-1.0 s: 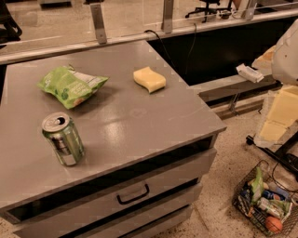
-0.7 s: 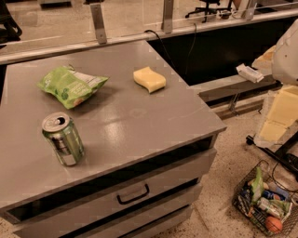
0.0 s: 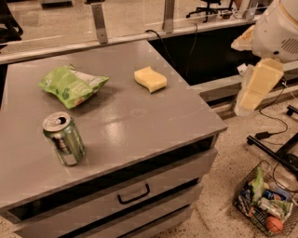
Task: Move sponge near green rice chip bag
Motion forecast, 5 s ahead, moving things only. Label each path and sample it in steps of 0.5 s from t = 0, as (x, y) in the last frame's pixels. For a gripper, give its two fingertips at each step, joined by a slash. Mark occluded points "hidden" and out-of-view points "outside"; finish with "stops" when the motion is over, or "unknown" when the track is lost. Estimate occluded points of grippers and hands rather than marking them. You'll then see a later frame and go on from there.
yellow sponge: (149, 79) (149, 79) (149, 79) (149, 79) (149, 79) (149, 79) (149, 77) (148, 72) (142, 65) (131, 63) (119, 63)
robot gripper: (241, 113)/(232, 46) (212, 93)/(207, 33) (181, 84)/(183, 32) (164, 89)/(172, 43) (156, 96)/(168, 55) (153, 94)/(160, 68) (152, 89)/(157, 71) (150, 82)/(155, 68) (146, 74)/(149, 61) (137, 72)/(140, 59) (126, 71)/(129, 58)

